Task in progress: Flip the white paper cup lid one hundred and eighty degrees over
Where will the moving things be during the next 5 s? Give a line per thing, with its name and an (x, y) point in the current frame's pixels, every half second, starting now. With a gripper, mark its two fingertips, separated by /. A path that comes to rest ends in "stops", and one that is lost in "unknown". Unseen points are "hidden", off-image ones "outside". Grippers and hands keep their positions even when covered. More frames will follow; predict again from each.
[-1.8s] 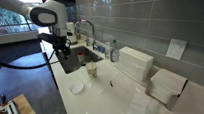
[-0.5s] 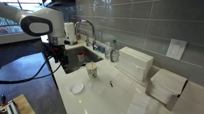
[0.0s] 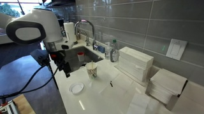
gripper: (68, 77)/(61, 71) (68, 80)/(62, 74) (73, 80)/(66, 74) (76, 85)/(69, 78) (79, 87)/(71, 81) (80, 89)/(72, 83) (80, 90)/(72, 85) (80, 89)/(72, 83) (81, 89)/(73, 83) (82, 90)/(74, 85) (84, 92)/(75, 86)

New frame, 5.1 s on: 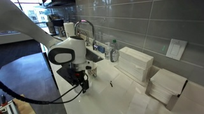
white paper cup lid: (81, 88) (82, 88) (83, 88) (82, 87) (78, 84) (72, 79) (68, 74) (74, 78) (80, 83) stops
gripper: (84, 92)/(76, 86) (85, 92)/(79, 88) (84, 90)/(82, 88) (81, 87)/(78, 85) (77, 83)/(76, 83) (71, 77)/(70, 77) (69, 73)/(68, 72) (74, 77)/(73, 76) (81, 82)/(77, 76) (88, 87)/(80, 78) (89, 89)/(80, 80)

